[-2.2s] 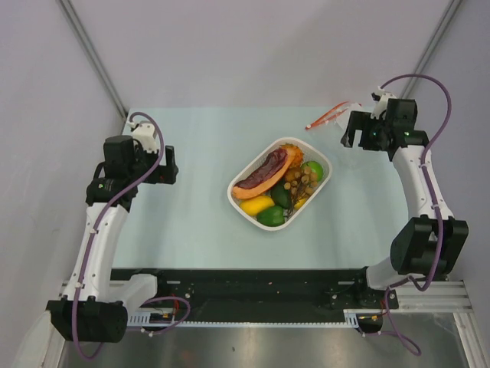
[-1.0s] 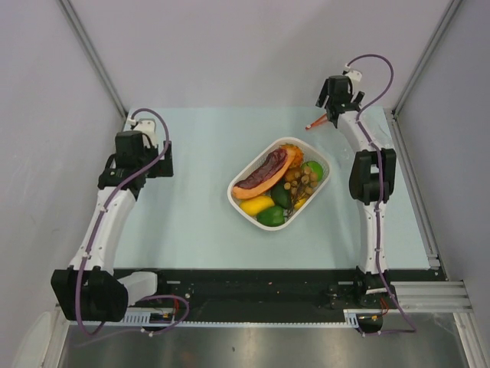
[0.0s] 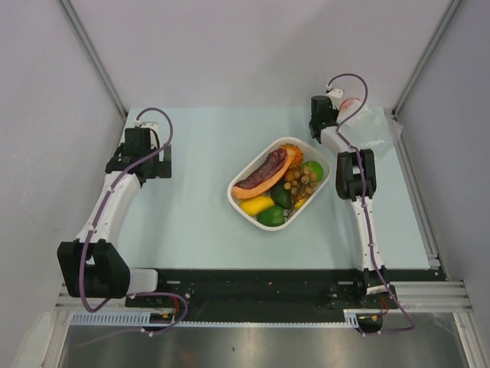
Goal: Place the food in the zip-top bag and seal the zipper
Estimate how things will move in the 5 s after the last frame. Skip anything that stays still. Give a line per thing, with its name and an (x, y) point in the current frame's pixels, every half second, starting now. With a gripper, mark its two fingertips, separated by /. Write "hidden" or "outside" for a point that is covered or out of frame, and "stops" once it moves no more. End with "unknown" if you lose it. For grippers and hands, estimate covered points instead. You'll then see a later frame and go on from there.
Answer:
clear zip-top bag with orange zipper: (361, 129) (365, 119) (369, 129) (367, 150) (353, 172) (345, 185) (342, 189) (340, 192) stops
robot's left gripper: (136, 172)/(164, 172) (140, 155)/(169, 157) (190, 138)/(213, 147) (292, 148)/(309, 163) (316, 177)/(334, 181) (304, 181)/(322, 183) (316, 180)/(316, 180) (306, 177)/(320, 181) (267, 134)/(285, 148) (282, 144)/(291, 162) (282, 154)/(288, 169)
robot's right gripper: (335, 119)/(335, 119) (351, 108)/(351, 108) (370, 112)/(370, 112) (377, 151)/(377, 151) (347, 181)/(347, 181) (352, 182)/(352, 182) (338, 184)/(355, 184) (344, 189)/(344, 189) (344, 185)/(344, 185) stops

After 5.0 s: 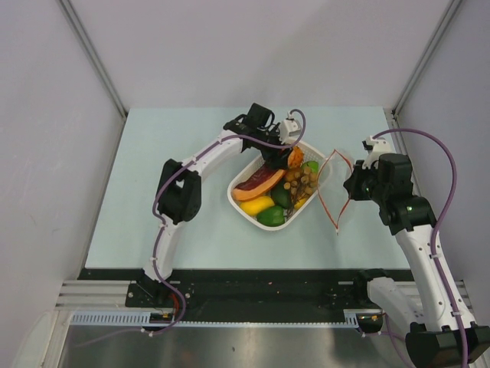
clear zip-top bag with orange zipper: (339, 194) (339, 194) (340, 191) (341, 187) (342, 183) (341, 185) (338, 190) (335, 194) (337, 195) (340, 195) (341, 197)
long orange and dark red meat slab: (263, 176) (265, 178) (283, 159) (304, 135) (326, 110) (340, 120) (340, 174) (331, 201) (339, 198) (340, 201) (340, 206)
robot's left gripper: (282, 154)/(288, 168) (285, 157)/(285, 157) (273, 133)/(273, 133) (276, 102)/(276, 102) (313, 73)/(313, 73) (334, 90)/(334, 90) (346, 146)/(346, 146) (340, 169)/(340, 169) (334, 162)/(347, 177) (299, 154)/(321, 172) (281, 166)/(299, 181)
robot's right gripper: (346, 183)/(346, 183) (347, 183)/(347, 183) (351, 180)/(351, 180) (355, 177)/(355, 177) (352, 170)/(352, 170) (351, 171)/(351, 171) (347, 171)/(347, 171) (344, 176)/(344, 176) (344, 178)/(344, 178) (344, 180)/(344, 180) (352, 188)/(352, 188)

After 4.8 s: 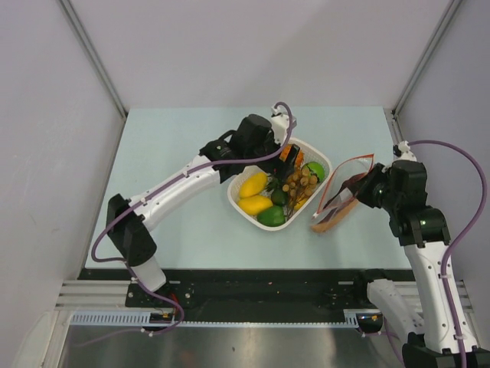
clear zip-top bag with orange zipper: (342, 195) (340, 199) (330, 199) (323, 199) (319, 199) (317, 199) (314, 199) (313, 198) (314, 200) (309, 201) (316, 204)
long orange and dark red meat slab: (340, 203) (339, 210) (329, 209) (324, 209) (319, 207) (318, 208) (315, 212) (318, 212) (321, 215) (309, 214) (319, 215)
bunch of tan longans: (300, 186) (300, 186) (302, 186) (298, 148) (324, 138) (321, 174) (316, 184) (313, 185) (310, 185) (307, 183) (313, 203)
robot's left gripper: (273, 156)/(294, 171) (290, 180)/(306, 193) (297, 187)/(297, 187) (296, 133)/(296, 133) (332, 125)/(332, 125) (321, 179)/(321, 179) (314, 166)/(322, 172) (276, 146)/(295, 160) (284, 168)/(294, 174) (284, 169)/(284, 169) (297, 179)/(307, 189)
robot's right gripper: (351, 185)/(351, 185) (348, 188)/(348, 188) (340, 188)/(340, 188) (332, 185)/(332, 185) (326, 180)/(326, 180) (326, 180)/(326, 180) (324, 181)/(324, 181) (323, 181)/(323, 181) (322, 181)/(322, 181) (343, 187)/(343, 187) (331, 192)/(331, 192)

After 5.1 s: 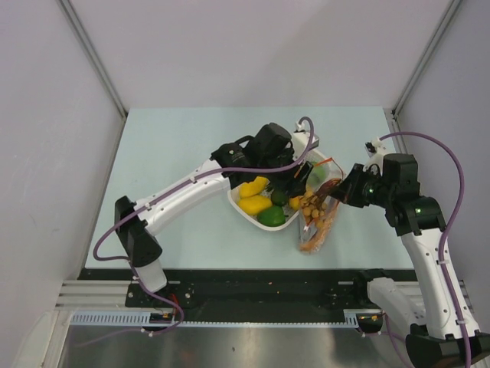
clear zip-top bag with orange zipper: (318, 205) (314, 205) (310, 204) (311, 205) (310, 207) (307, 206) (307, 204) (305, 208) (313, 211) (320, 214) (318, 212)
long orange and dark red meat slab: (322, 215) (319, 214) (313, 211) (316, 214) (315, 217) (312, 219) (311, 214) (307, 218) (315, 222) (321, 228) (320, 226)
bunch of tan longans: (315, 209) (310, 213) (306, 213) (308, 216) (307, 217) (302, 215) (302, 212) (302, 221) (307, 222) stops
robot's left gripper: (292, 179)/(304, 192) (294, 189)/(294, 189) (279, 186)/(291, 202) (308, 203)/(313, 230) (305, 189)/(306, 191) (279, 158)/(295, 182) (287, 188)/(289, 190) (288, 190)/(288, 190) (261, 172)/(278, 190) (264, 197)/(271, 218) (272, 202)/(277, 222)
robot's right gripper: (330, 192)/(330, 192) (329, 194)/(329, 194) (326, 195)/(326, 195) (324, 193)/(324, 193) (320, 192)/(320, 192) (319, 192)/(319, 192) (320, 193)/(320, 193) (328, 197)/(328, 197) (338, 201)/(338, 201) (340, 201)/(340, 201) (337, 198)/(337, 198)

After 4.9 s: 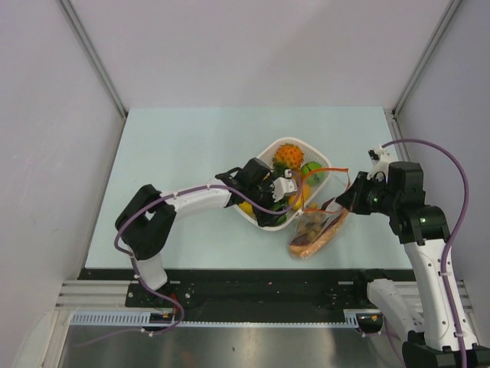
clear zip-top bag with orange zipper: (319, 213) (315, 210) (307, 203) (310, 205) (312, 207) (309, 206) (309, 206) (310, 206) (309, 207) (304, 209) (304, 211)
long orange and dark red meat slab: (321, 227) (318, 224) (313, 215) (316, 219) (318, 224) (316, 221) (317, 221) (318, 222) (316, 222) (313, 219) (311, 225)
bunch of tan longans: (311, 223) (308, 222) (303, 217) (306, 221) (306, 223) (306, 223) (305, 223) (305, 223) (305, 223) (303, 224) (299, 227)
green bell pepper: (273, 215) (273, 200) (277, 177) (305, 171) (305, 194) (304, 196) (305, 196) (305, 195) (304, 196) (297, 200) (296, 199)
yellow mango: hidden hidden hidden (255, 182) (255, 182) (255, 182) (255, 183) (256, 183) (263, 137) (293, 156) (299, 178)
dark green avocado: (279, 196) (279, 198) (278, 209) stops
robot's left gripper: (271, 202)/(276, 224) (270, 199)/(274, 214) (265, 162)/(275, 179) (302, 169)/(313, 184) (281, 153)/(298, 173) (253, 169)/(264, 190) (255, 176)/(265, 194) (258, 181)/(265, 193) (257, 128)/(270, 141) (289, 150)/(301, 161) (294, 159)/(313, 176)
robot's right gripper: (338, 199)/(338, 199) (331, 193)/(331, 193) (323, 189)/(323, 189) (323, 189)/(323, 189) (323, 189)/(323, 189) (323, 190)/(323, 190) (324, 189)/(324, 189) (324, 189)/(324, 189) (323, 190)/(323, 190) (317, 190)/(317, 190) (315, 188)/(315, 188)

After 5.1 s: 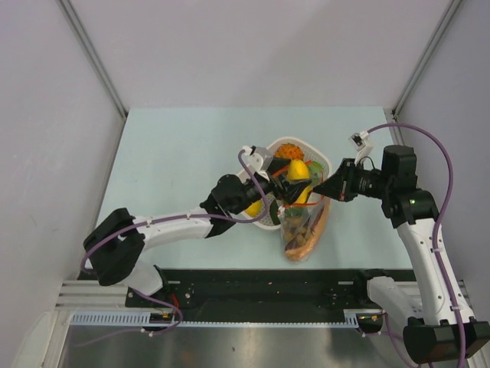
clear zip-top bag with orange zipper: (304, 211) (305, 212) (303, 213) (305, 216) (299, 221) (301, 220) (309, 218) (312, 219) (311, 219) (309, 218) (307, 217)
long orange and dark red meat slab: (311, 225) (314, 223) (315, 219) (313, 224) (294, 232) (298, 232) (308, 235) stops
bunch of tan longans: (299, 227) (304, 229) (306, 228) (305, 232) (291, 241) (295, 240) (300, 236) stops
green bell pepper: (296, 199) (297, 200) (297, 202) (299, 204) (298, 209) (302, 208) (311, 206) (313, 208) (312, 207) (309, 206) (305, 206)
yellow mango: (299, 181) (285, 202) (285, 209) (290, 216) (295, 229) (300, 233) (301, 226) (300, 222) (299, 221) (296, 222) (293, 223)
dark green avocado: (277, 212) (277, 212) (277, 212) (276, 212) (275, 212) (275, 211) (276, 210) (276, 210) (278, 204) (285, 178) (301, 179)
robot's left gripper: (291, 160)/(310, 177) (269, 153)/(282, 173) (261, 189)/(270, 203) (281, 197)/(281, 197) (285, 203)/(285, 203) (288, 213)/(288, 213) (255, 170)/(272, 187) (264, 199)/(279, 209) (276, 206)/(282, 210) (274, 156)/(281, 161) (299, 177)/(305, 183)
robot's right gripper: (314, 188)/(314, 188) (314, 191)/(314, 191) (314, 192)/(314, 192) (314, 194)/(314, 194) (313, 199)/(313, 199) (312, 204)/(312, 204) (325, 204)/(325, 204) (325, 204)/(325, 204) (325, 202)/(325, 202) (320, 201)/(320, 201) (316, 199)/(316, 199)

